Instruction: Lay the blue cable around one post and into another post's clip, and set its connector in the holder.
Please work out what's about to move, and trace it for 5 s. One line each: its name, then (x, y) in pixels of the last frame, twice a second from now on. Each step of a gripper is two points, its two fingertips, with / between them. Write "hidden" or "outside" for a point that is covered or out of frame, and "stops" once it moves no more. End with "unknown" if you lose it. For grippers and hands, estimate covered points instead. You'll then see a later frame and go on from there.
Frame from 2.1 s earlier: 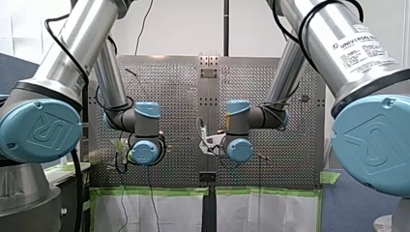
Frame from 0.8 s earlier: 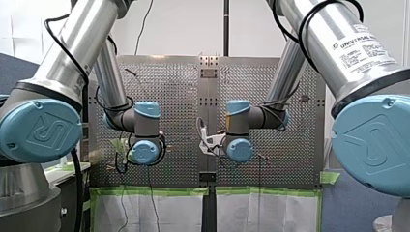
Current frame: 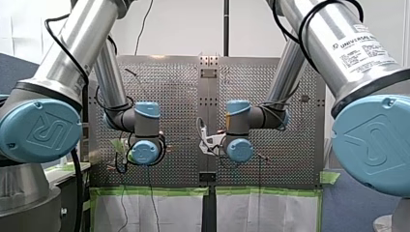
blue cable: (150, 179) (150, 179) (150, 179) (150, 179) (152, 178) (152, 178) (156, 167) (160, 152) (155, 142) (151, 133) (146, 127)
left gripper: (161, 133)/(161, 151) (161, 133)/(161, 151) (161, 133)/(161, 151) (161, 133)/(161, 151) (165, 133)/(169, 148) (165, 134)/(169, 147) (167, 122)/(168, 126) (167, 99)/(168, 103) (161, 79)/(162, 82) (154, 58)/(156, 62) (147, 46)/(148, 49)
right gripper: (229, 145)/(229, 150) (229, 145)/(229, 150) (229, 145)/(229, 151) (229, 146)/(229, 151) (229, 146)/(229, 151) (229, 146)/(229, 151) (227, 130)/(227, 134) (229, 101)/(229, 104) (227, 85)/(227, 89) (225, 70)/(225, 73) (220, 59)/(220, 63)

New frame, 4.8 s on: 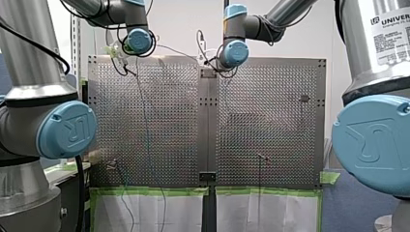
blue cable: (148, 127) (142, 126) (137, 125) (130, 128) (120, 130) (108, 128) (110, 120) (118, 117) (127, 116) (139, 115) (147, 122)
left gripper: (151, 46)/(152, 49) (142, 46)/(143, 50) (133, 47)/(134, 50) (123, 52)/(125, 55) (116, 59)/(117, 62) (117, 69)/(118, 72) (120, 79)/(121, 82) (121, 82)/(122, 85) stops
right gripper: (224, 60)/(224, 64) (215, 58)/(215, 62) (207, 56)/(207, 60) (201, 56)/(201, 60) (197, 57)/(197, 61) (199, 62)/(199, 65) (205, 74)/(205, 78) (215, 89)/(215, 93) (225, 105)/(225, 109) (235, 128)/(235, 132) (249, 149)/(249, 153)

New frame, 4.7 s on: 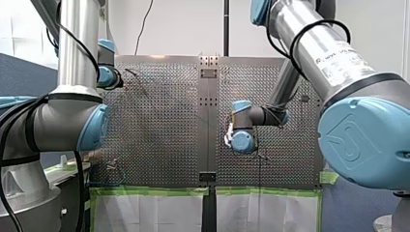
blue cable: (144, 115) (150, 126) (155, 137) (161, 134) (165, 132) stops
right gripper: (238, 139)/(238, 143) (257, 155)/(257, 159) (275, 172)/(275, 176) (289, 170)/(289, 174) (298, 168)/(298, 172) (298, 168)/(298, 171) (299, 166)/(299, 170) (300, 166)/(300, 170) (301, 168)/(301, 171) stops

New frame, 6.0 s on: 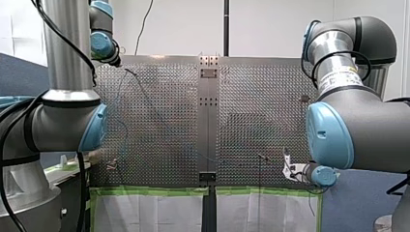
left gripper: (121, 65)/(119, 67) (125, 57)/(122, 59) (128, 51)/(126, 53) (128, 56)/(125, 57) (127, 60)/(124, 61) (124, 60)/(120, 61) (124, 60)/(120, 61) (124, 60)/(120, 61) (136, 63)/(134, 64) (149, 66)/(147, 68) (162, 74)/(160, 76)

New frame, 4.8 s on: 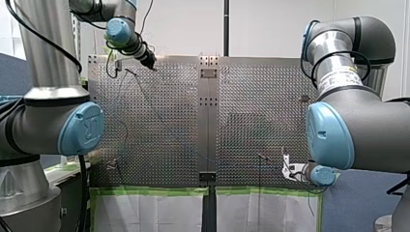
left gripper: (156, 68)/(154, 70) (169, 82)/(167, 84) (182, 96)/(181, 98) (198, 115)/(197, 117) (216, 128)/(216, 137) (237, 134)/(240, 148) (249, 134)/(252, 148) (249, 131)/(253, 145) (250, 143)/(253, 157) (250, 156)/(253, 169) (250, 163)/(251, 178)

